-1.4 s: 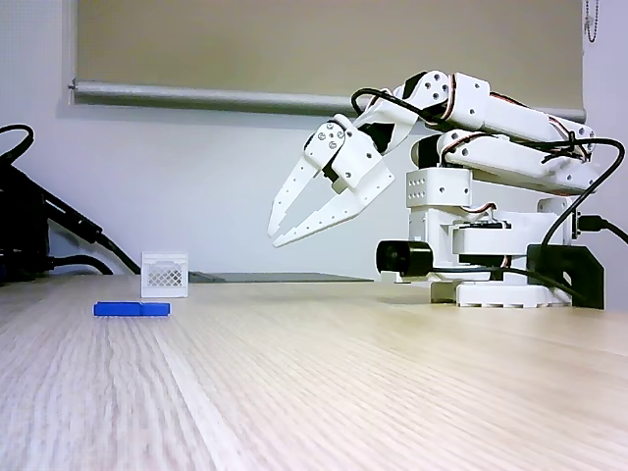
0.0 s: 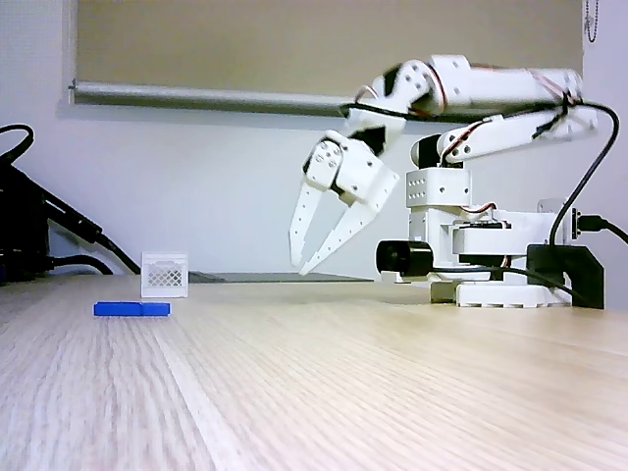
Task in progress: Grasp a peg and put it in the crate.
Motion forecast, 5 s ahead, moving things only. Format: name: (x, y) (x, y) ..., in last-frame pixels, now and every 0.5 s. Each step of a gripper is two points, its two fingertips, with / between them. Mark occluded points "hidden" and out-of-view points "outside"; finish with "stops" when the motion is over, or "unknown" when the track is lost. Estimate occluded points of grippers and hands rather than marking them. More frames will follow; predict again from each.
blue clothes peg: (132, 309) (132, 309) (132, 309) (132, 309) (132, 309) (132, 309) (130, 303) (97, 283) (99, 214) (144, 194) (164, 227)
gripper: (296, 271)/(296, 271) (260, 255)/(260, 255) (192, 242)/(192, 242) (142, 267)/(135, 265) (143, 305)/(129, 305) (131, 312)/(120, 311) (133, 312)/(131, 312) (94, 295)/(91, 294) (89, 201)/(86, 197) (151, 192)/(148, 189) (165, 225)/(162, 222)

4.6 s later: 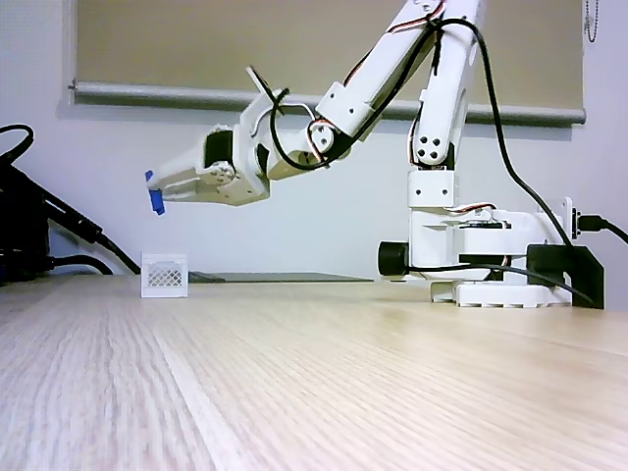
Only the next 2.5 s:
blue clothes peg: (155, 193) (163, 234) (157, 263) (154, 263) (160, 266) (163, 268)
gripper: (157, 193)/(153, 190) (166, 227)/(162, 224) (166, 231)/(150, 218) (151, 238)/(151, 238) (168, 216)/(168, 216) (238, 225)/(238, 225)

